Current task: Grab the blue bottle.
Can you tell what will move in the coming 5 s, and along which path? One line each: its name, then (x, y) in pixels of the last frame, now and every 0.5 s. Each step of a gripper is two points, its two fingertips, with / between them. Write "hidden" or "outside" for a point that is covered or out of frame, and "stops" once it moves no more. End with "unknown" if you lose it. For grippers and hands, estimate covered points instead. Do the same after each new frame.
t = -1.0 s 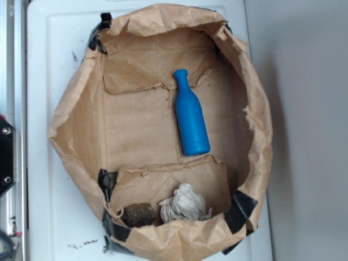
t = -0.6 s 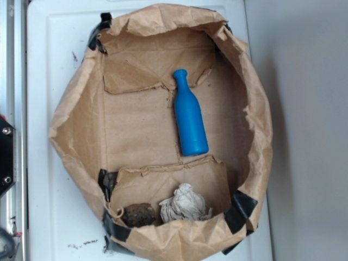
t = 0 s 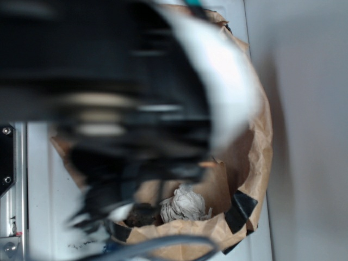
blue plastic bottle: hidden (190, 116) (183, 116) (200, 124) (192, 121) hidden hidden hidden hidden hidden hidden
black robot gripper: (106, 158)/(177, 122) (166, 117)/(220, 93) (162, 117)/(210, 99) (179, 135)/(222, 117) (170, 139)/(215, 121) (170, 162)/(216, 140) (175, 169)/(224, 146) (178, 162)/(226, 140) (181, 155)/(228, 135) (180, 150)/(225, 130) (175, 147)/(219, 126)

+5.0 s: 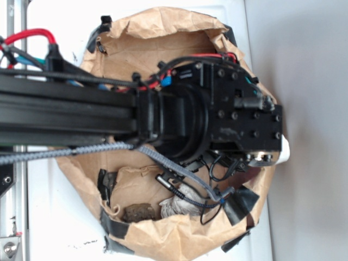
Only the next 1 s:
black robot gripper: (175, 147)/(219, 126) (173, 150)/(220, 129) (172, 153)/(222, 132)

